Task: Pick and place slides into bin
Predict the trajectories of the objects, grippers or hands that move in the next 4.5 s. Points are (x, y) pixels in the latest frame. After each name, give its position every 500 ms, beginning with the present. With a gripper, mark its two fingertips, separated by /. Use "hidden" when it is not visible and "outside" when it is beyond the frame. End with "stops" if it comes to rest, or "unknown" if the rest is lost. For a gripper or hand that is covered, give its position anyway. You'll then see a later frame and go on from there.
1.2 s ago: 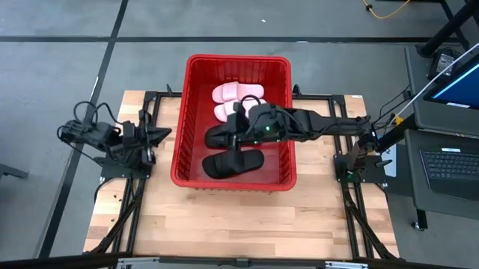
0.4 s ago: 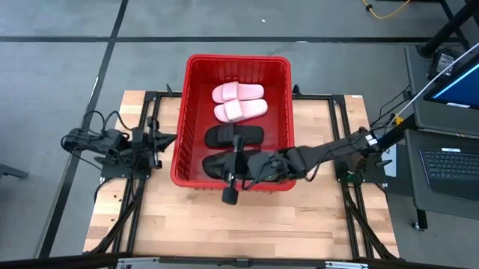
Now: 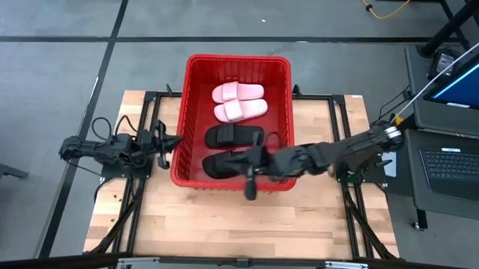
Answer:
robot's right gripper: (223, 165)/(224, 162) (274, 158)/(274, 156) (316, 155)/(315, 153) (304, 162)/(304, 160) (309, 158)/(309, 155) (304, 155)/(304, 153) stops

